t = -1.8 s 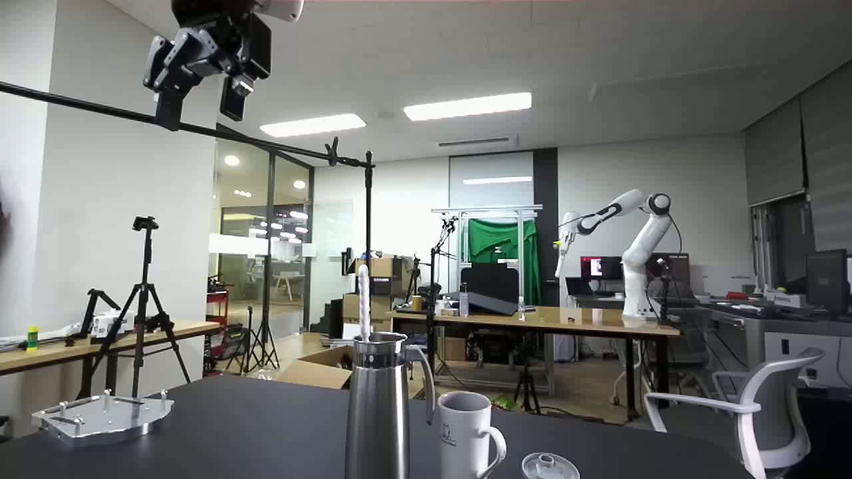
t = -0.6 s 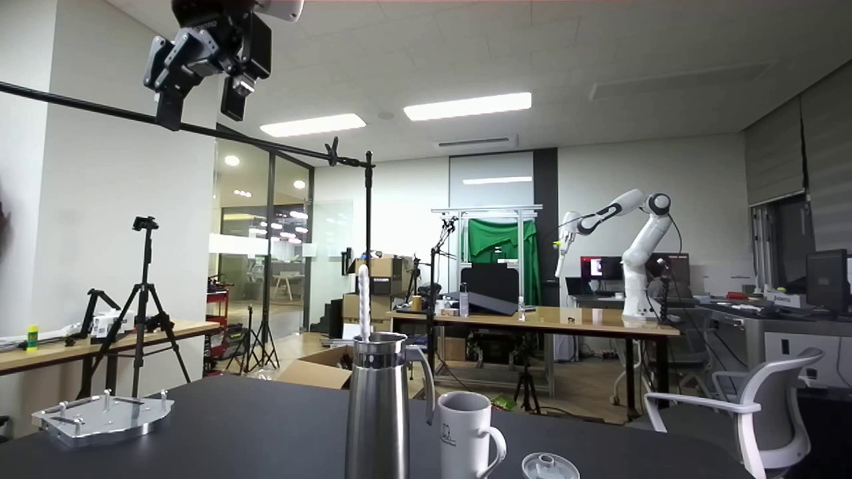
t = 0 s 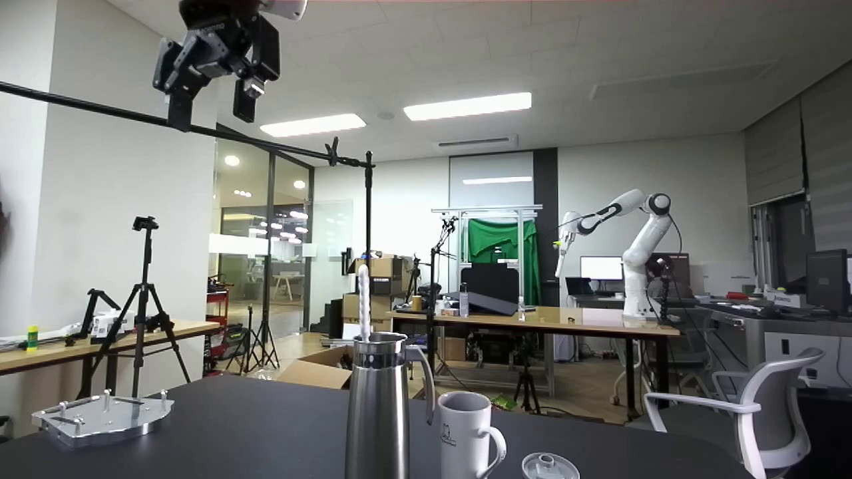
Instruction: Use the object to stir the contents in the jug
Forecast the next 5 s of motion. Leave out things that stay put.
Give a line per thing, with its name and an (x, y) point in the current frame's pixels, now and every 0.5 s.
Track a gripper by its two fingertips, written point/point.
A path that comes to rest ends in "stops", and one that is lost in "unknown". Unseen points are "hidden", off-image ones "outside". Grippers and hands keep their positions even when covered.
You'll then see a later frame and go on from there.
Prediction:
gripper: (242, 120)/(181, 128) (326, 133)/(262, 140) (379, 169)/(318, 175) (389, 211)/(328, 216) (387, 236)/(325, 239) (387, 236)/(324, 240) (391, 237)/(329, 241) (394, 258)/(333, 262) (396, 281)/(340, 285) (378, 305)/(353, 306) (375, 306)/(365, 306)

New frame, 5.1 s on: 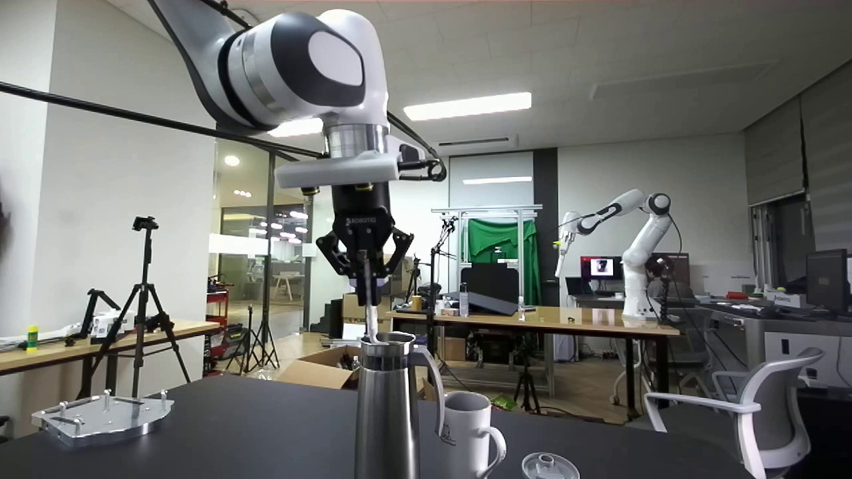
white spiral straw: (378, 362) (386, 326) (385, 291) (382, 288) (381, 322) (383, 345) (379, 345) (379, 319) (379, 312) (374, 330) (378, 341)
gripper: (376, 304)/(366, 304) (386, 268)/(376, 269) (386, 226)/(376, 227) (387, 211)/(377, 213) (392, 263)/(382, 264) (394, 290)/(384, 290) (385, 286)/(375, 287) (371, 258)/(362, 259) (373, 232)/(364, 234) (375, 267)/(365, 268) (383, 295)/(374, 295)

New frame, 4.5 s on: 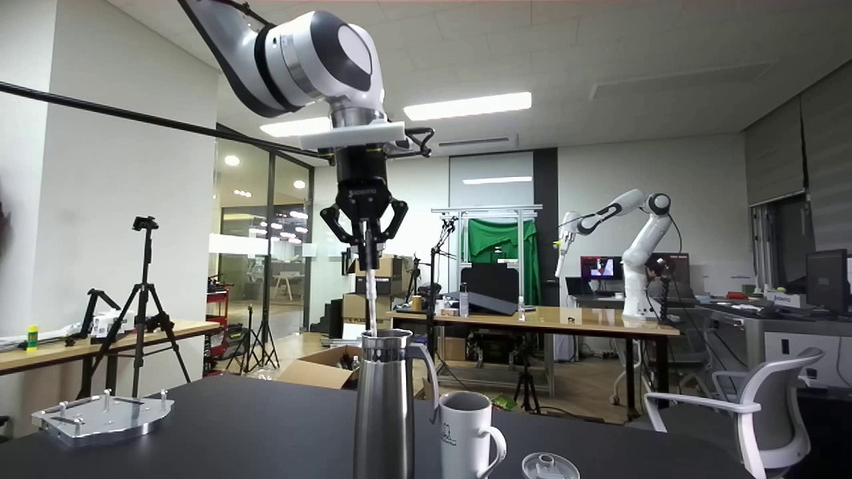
white spiral straw: (374, 331) (378, 342) (382, 352) (388, 342) (391, 332) (386, 358) (385, 351) (385, 312) (389, 311) (385, 349) (382, 344)
gripper: (375, 269)/(366, 270) (383, 297)/(374, 297) (386, 302)/(377, 302) (392, 271)/(383, 271) (389, 272)/(381, 272) (392, 304)/(383, 304) (386, 295)/(377, 295) (381, 241)/(372, 241) (384, 241)/(375, 241) (386, 297)/(377, 297) (385, 299)/(376, 299)

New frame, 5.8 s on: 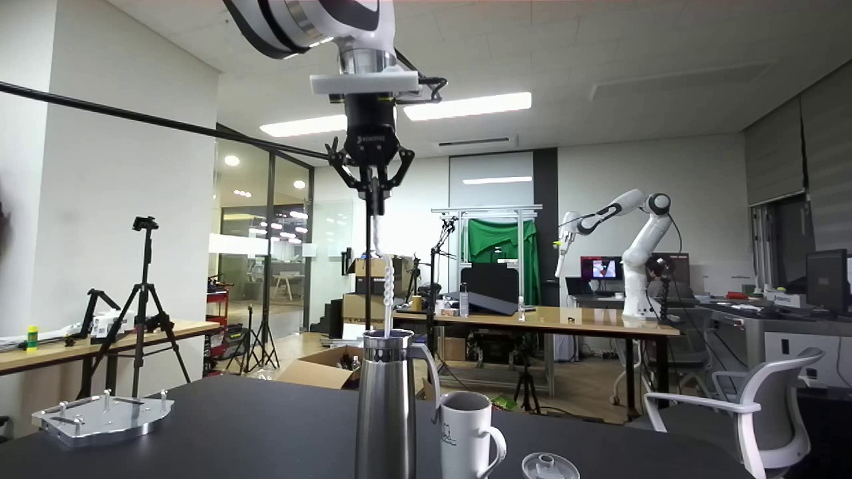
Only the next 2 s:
white spiral straw: (386, 278) (387, 317) (382, 366) stops
gripper: (382, 216)/(373, 216) (384, 262)/(375, 261) (387, 304)/(378, 304) (388, 291)/(379, 291) (394, 242)/(361, 243)

